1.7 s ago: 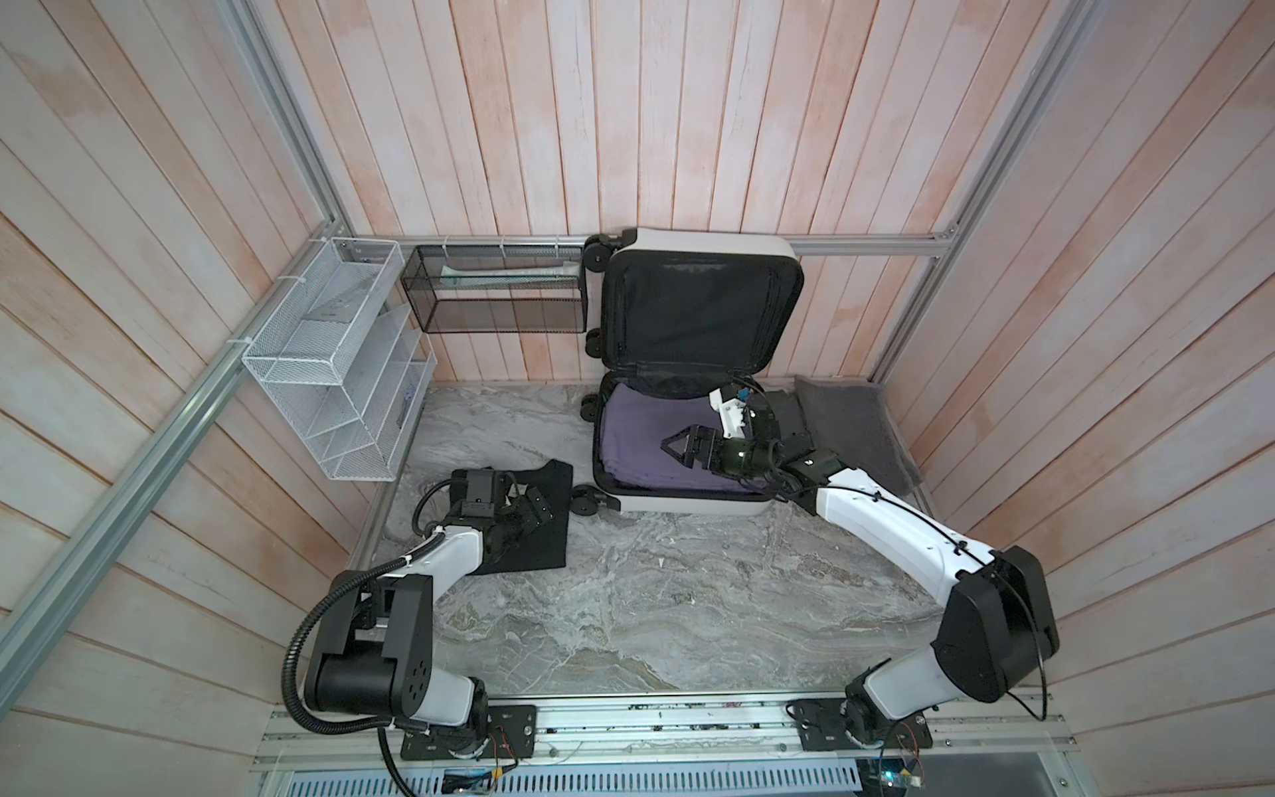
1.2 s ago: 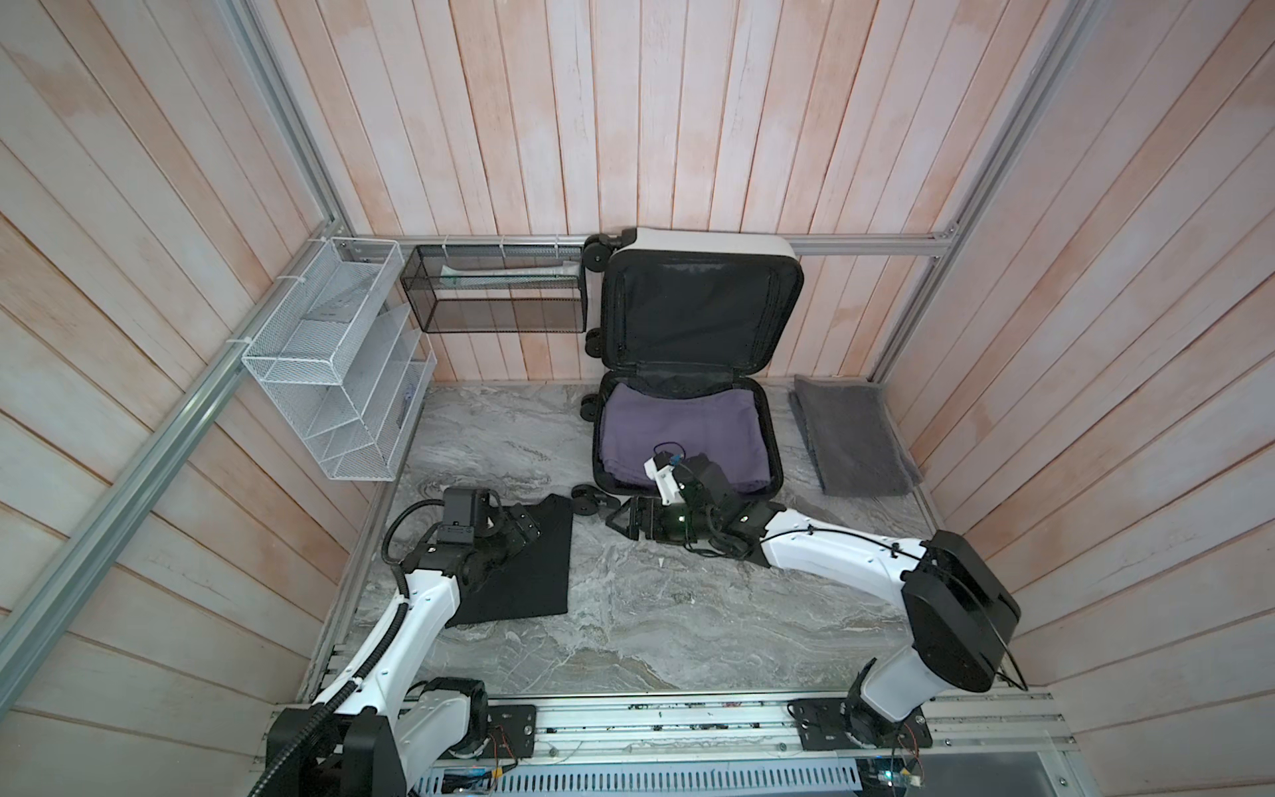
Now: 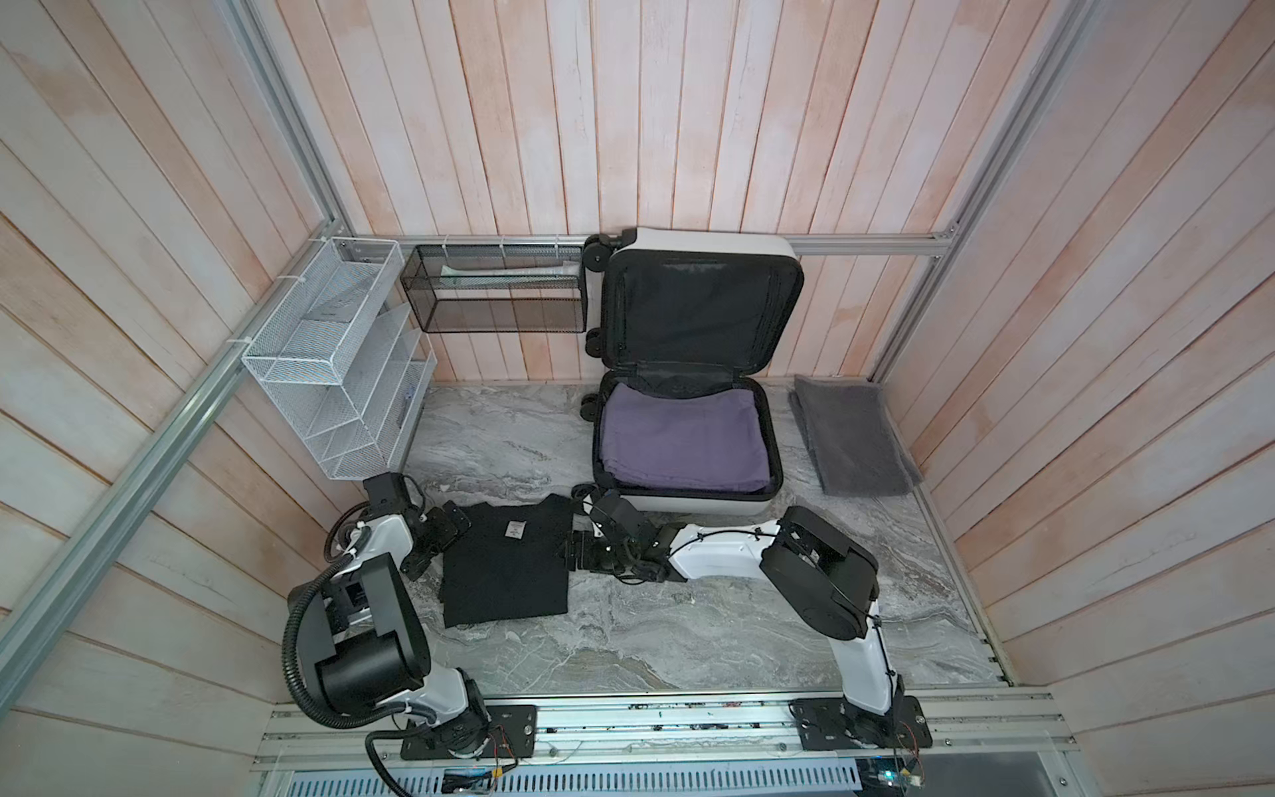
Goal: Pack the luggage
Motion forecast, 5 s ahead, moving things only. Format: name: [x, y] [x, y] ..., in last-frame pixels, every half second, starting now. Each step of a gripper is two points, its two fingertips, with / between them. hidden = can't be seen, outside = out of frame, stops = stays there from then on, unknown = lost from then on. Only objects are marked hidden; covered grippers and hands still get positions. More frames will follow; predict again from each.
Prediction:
black t-shirt: [506, 560] [506, 560] [510, 545] [516, 520] [522, 494] [581, 456] [677, 408] [681, 420] [685, 431] stops
left gripper: [470, 526]/[460, 510] [469, 522]/[462, 510] [471, 509]/[465, 499] [475, 490]/[470, 480] [479, 472]/[474, 462] [532, 434]/[529, 424] [620, 383]/[618, 373] [626, 384]/[624, 374] [632, 386]/[631, 376] [645, 386]/[645, 375] [670, 383]/[669, 371]
right gripper: [568, 538]/[568, 562] [554, 535]/[555, 553] [553, 522]/[555, 537] [561, 502]/[564, 516] [569, 482]/[572, 495] [631, 450]/[635, 462] [731, 408]/[733, 420] [730, 415]/[732, 426] [728, 421]/[732, 431] [732, 422]/[736, 433] [743, 416]/[747, 429]

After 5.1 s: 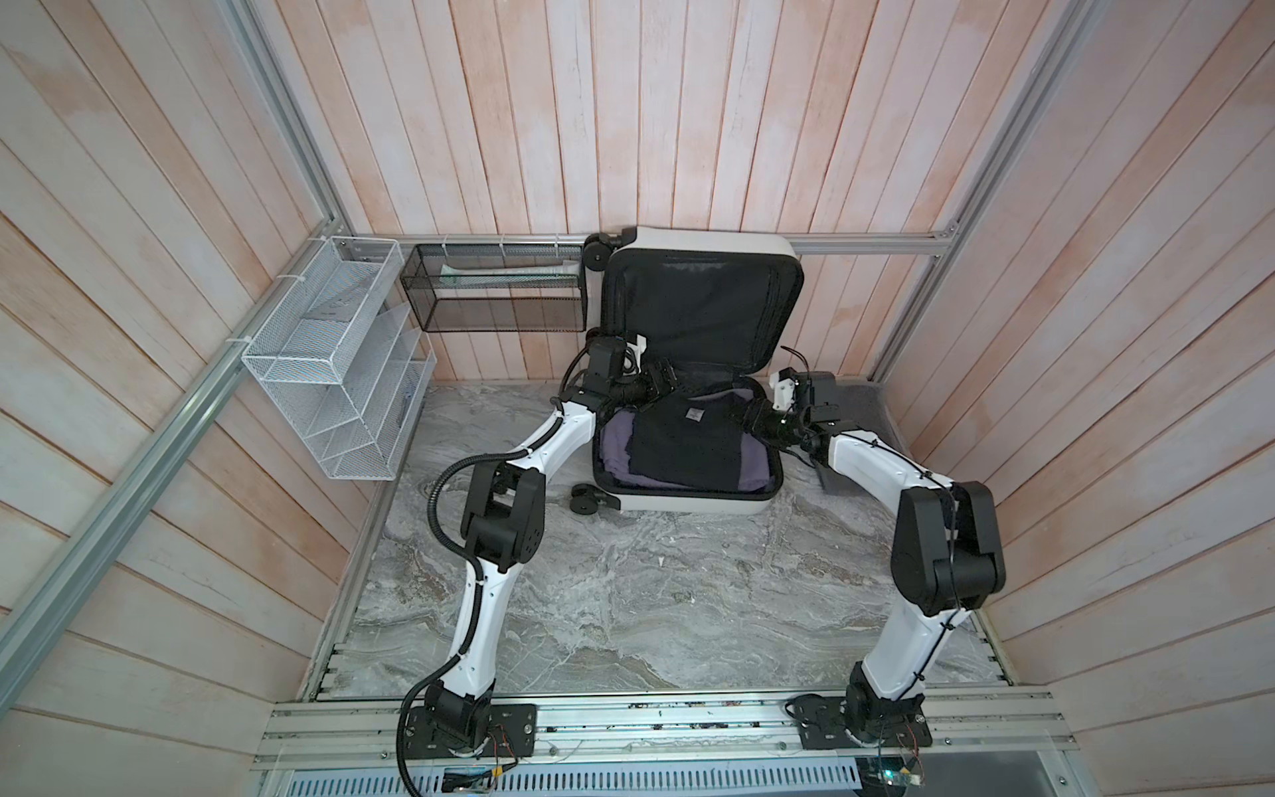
grey folded towel: [851, 436] [851, 436] [851, 436] [851, 436] [851, 436] [851, 436] [853, 440] [843, 486] [838, 494] [830, 523] [808, 549]
left gripper: [675, 383]/[673, 371] [663, 388]/[661, 374] [654, 392]/[652, 376] [655, 450]/[653, 429] [678, 423]/[671, 402] [667, 418]/[655, 400] [655, 420]/[641, 402] [653, 422]/[640, 406] [655, 422]/[640, 408] [668, 429]/[651, 415] [667, 454]/[647, 442]
right gripper: [745, 414]/[749, 428] [742, 400]/[746, 414] [740, 389]/[744, 403] [724, 441]/[731, 460] [777, 408]/[789, 428] [818, 410]/[832, 430] [837, 436]/[853, 458] [825, 482]/[843, 504] [830, 494]/[848, 516] [821, 536]/[838, 558] [755, 552]/[771, 577]

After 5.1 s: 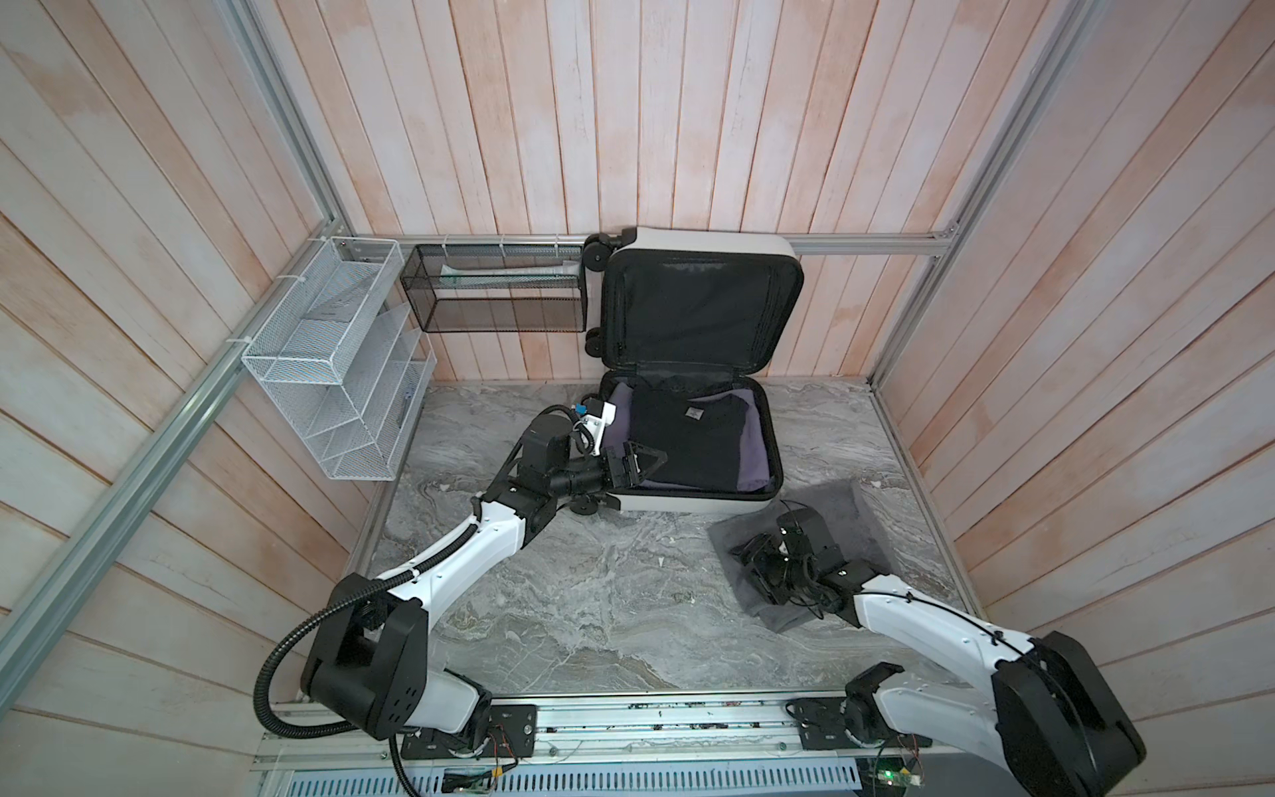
grey folded towel: [803, 554] [803, 554] [803, 554] [804, 555] [806, 557] [807, 558] [775, 562] [743, 567] [737, 568] [737, 566] [733, 550]
left gripper: [665, 460]/[645, 448] [655, 480]/[645, 464] [713, 546]/[699, 524] [724, 553]/[712, 533] [736, 559]/[724, 543] [747, 566]/[737, 552] [706, 561]/[696, 546] [666, 557]/[656, 539] [672, 561]/[660, 544] [672, 568]/[665, 557] [663, 546]/[659, 538]
right gripper: [739, 554]/[755, 580] [733, 486]/[749, 510] [857, 512]/[869, 538] [854, 515]/[866, 537] [851, 517]/[863, 535] [849, 520]/[861, 534] [827, 529]/[840, 544] [805, 538]/[819, 554] [796, 546]/[808, 561] [801, 545]/[808, 556] [807, 532]/[813, 542]

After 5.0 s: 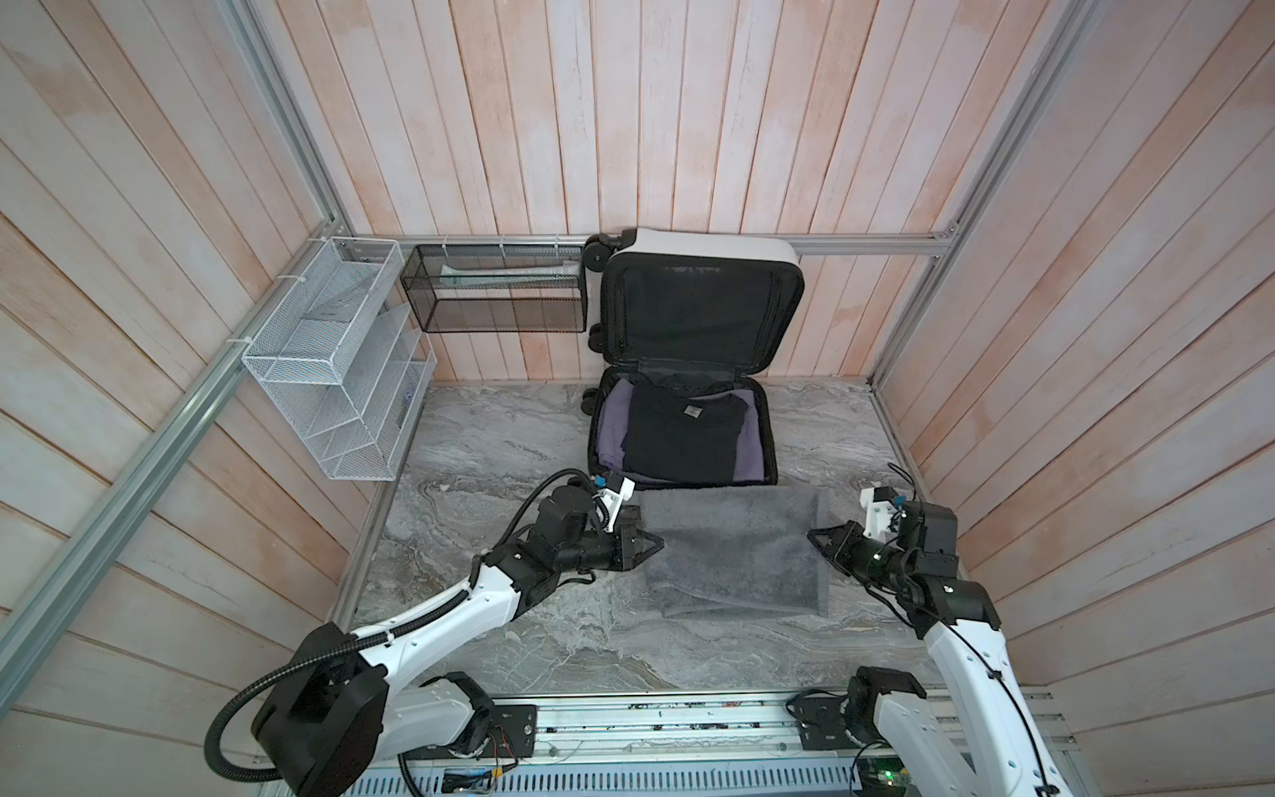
grey folded towel: [733, 550] [709, 462] [687, 426] [684, 431] stops
left gripper: [663, 546]/[659, 538] [640, 440]/[635, 432] [626, 410]/[624, 402] [624, 398]/[621, 384] [647, 404]/[640, 389] [661, 417]/[651, 402] [660, 426]/[649, 412] [661, 435]/[648, 420] [661, 444]/[647, 428] [649, 419]/[636, 404] [641, 427]/[627, 409]
right gripper: [807, 532]/[813, 542] [783, 460]/[789, 470] [751, 420]/[759, 428] [760, 405]/[772, 420] [746, 419]/[760, 434] [736, 428]/[750, 443] [731, 415]/[743, 431] [720, 399]/[730, 416] [709, 383]/[717, 400] [719, 370]/[730, 389] [711, 434]/[731, 451]

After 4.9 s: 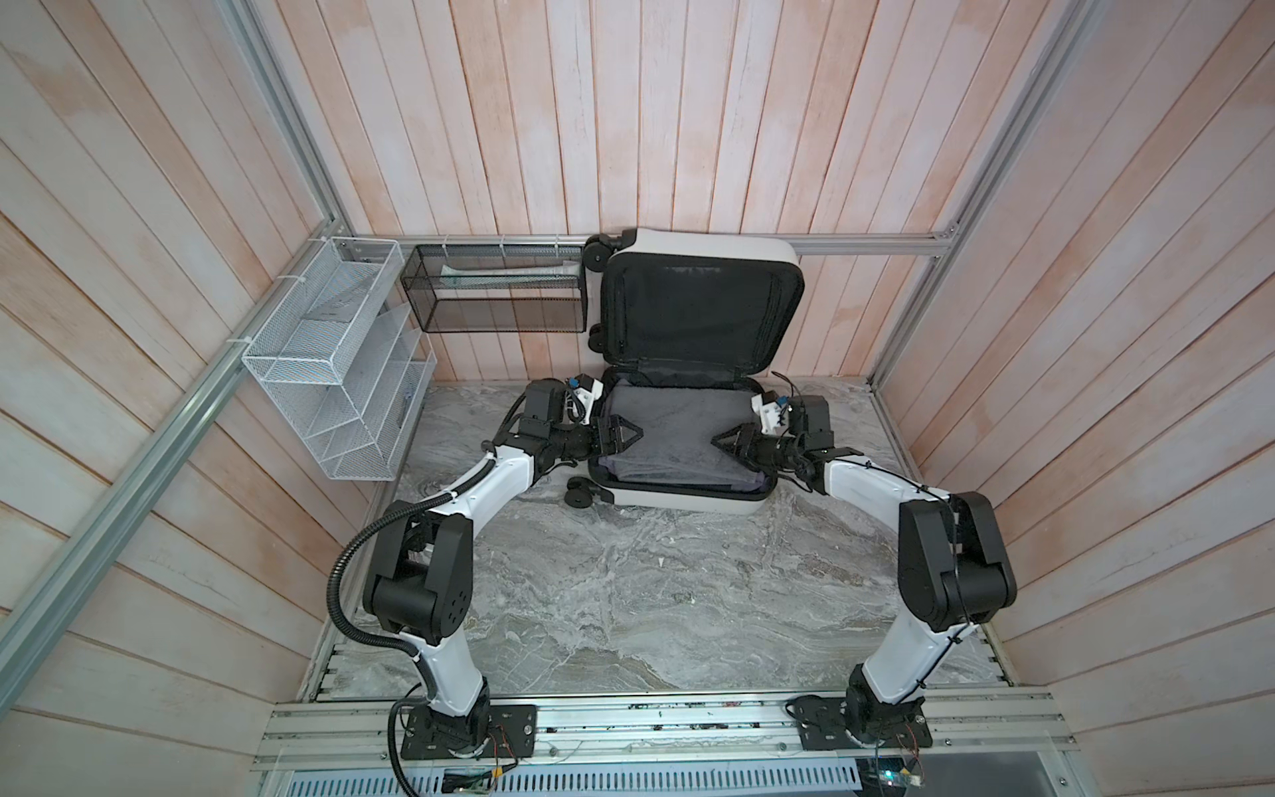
white hard-shell suitcase: [689, 371] [689, 371] [689, 371] [689, 371] [689, 371] [691, 369] [692, 385] [693, 404] [693, 430] stops
left gripper: [641, 436]/[628, 418] [637, 389]/[626, 371] [628, 387]/[630, 367] [624, 408]/[610, 393] [624, 424]/[608, 411] [624, 433]/[608, 421] [615, 434]/[602, 420] [604, 434]/[596, 416] [598, 437]/[592, 413] [589, 424]/[579, 403] [564, 417]/[554, 399]
right gripper: [711, 440]/[731, 456] [711, 410]/[731, 428] [801, 305]/[813, 335] [801, 275]/[805, 309] [787, 251]/[791, 282] [771, 246]/[779, 272] [765, 291]/[774, 321] [763, 347]/[771, 381] [769, 482]/[780, 510] [807, 482]/[818, 505] [803, 464]/[810, 485]

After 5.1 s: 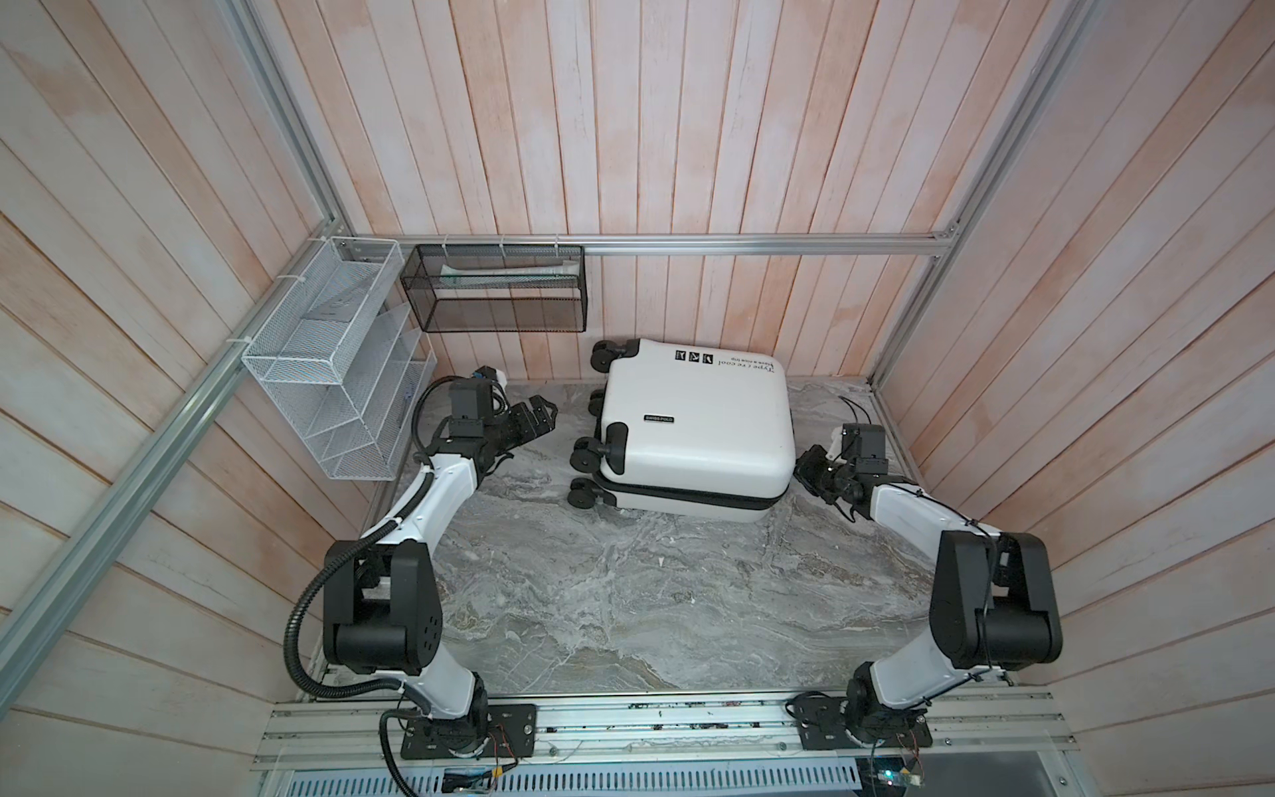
white hard-shell suitcase: [689, 430] [665, 428] [691, 441] [718, 453] [725, 459] [703, 455] [682, 451] [683, 460] [690, 473] [698, 486] [697, 489]
left gripper: [556, 416]/[546, 398] [572, 430]/[558, 410] [584, 420]/[572, 400] [596, 410]/[585, 391] [608, 403]/[595, 384] [618, 400]/[600, 382] [628, 397]/[605, 381] [625, 403]/[601, 388] [620, 411]/[596, 397] [615, 419]/[591, 407] [621, 424]/[598, 411]
right gripper: [797, 460]/[801, 480] [807, 484]/[821, 506] [820, 495]/[834, 516] [833, 506]/[847, 526] [832, 498]/[845, 518] [810, 463]/[822, 482] [787, 427]/[799, 446] [783, 434]/[796, 454] [784, 452]/[797, 474] [785, 469]/[799, 494] [779, 492]/[792, 518]

